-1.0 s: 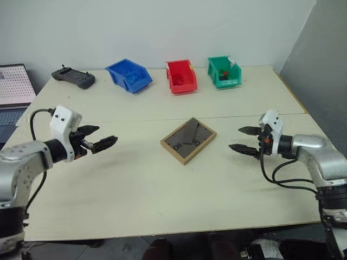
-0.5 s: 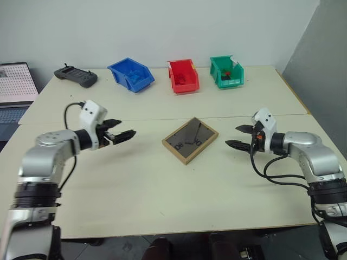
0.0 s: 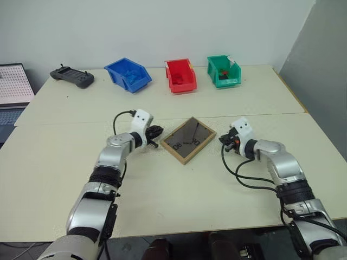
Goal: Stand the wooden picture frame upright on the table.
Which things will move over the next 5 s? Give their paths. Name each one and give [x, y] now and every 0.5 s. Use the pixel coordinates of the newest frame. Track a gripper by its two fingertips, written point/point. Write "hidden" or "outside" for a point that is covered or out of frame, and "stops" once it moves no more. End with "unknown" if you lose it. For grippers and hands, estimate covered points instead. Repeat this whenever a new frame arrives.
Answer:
wooden picture frame: [189, 140] [184, 141] [175, 159] [176, 161] [173, 163] [174, 164] [170, 165] [162, 168] [156, 164] [157, 137] [159, 127]
left gripper: [163, 129]/[161, 127] [166, 142]/[165, 141] [161, 172]/[160, 171] [150, 185]/[147, 185] [157, 173]/[153, 181] [167, 177]/[163, 184] [170, 180]/[167, 186] [169, 181]/[166, 187] [166, 179]/[163, 184] [166, 158]/[162, 163] [167, 150]/[163, 155]
right gripper: [219, 139]/[221, 136] [203, 135]/[204, 134] [192, 151]/[193, 149] [193, 155]/[195, 153] [188, 152]/[189, 151] [195, 148]/[196, 146] [198, 148]/[200, 147] [193, 154]/[195, 153] [190, 147]/[192, 144] [166, 128]/[172, 116] [163, 118]/[168, 109]

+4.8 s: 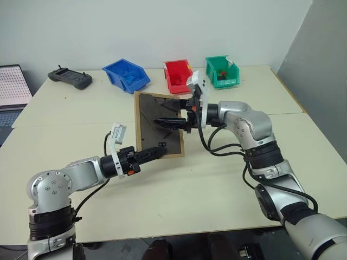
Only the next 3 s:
wooden picture frame: [159, 126] [160, 129] [161, 133] [168, 142] [173, 138] [166, 116] [164, 130]
left gripper: [167, 149]/[163, 154] [168, 151]/[163, 157] [168, 153]/[164, 159] [175, 164]/[169, 170] [159, 148]/[154, 155] [150, 151]/[127, 145] [155, 166]/[133, 156]
right gripper: [153, 121]/[160, 105] [176, 112]/[179, 116] [199, 102]/[197, 128] [175, 117]/[179, 131] [180, 120]/[184, 131] [172, 135]/[175, 127] [166, 149]/[171, 141]

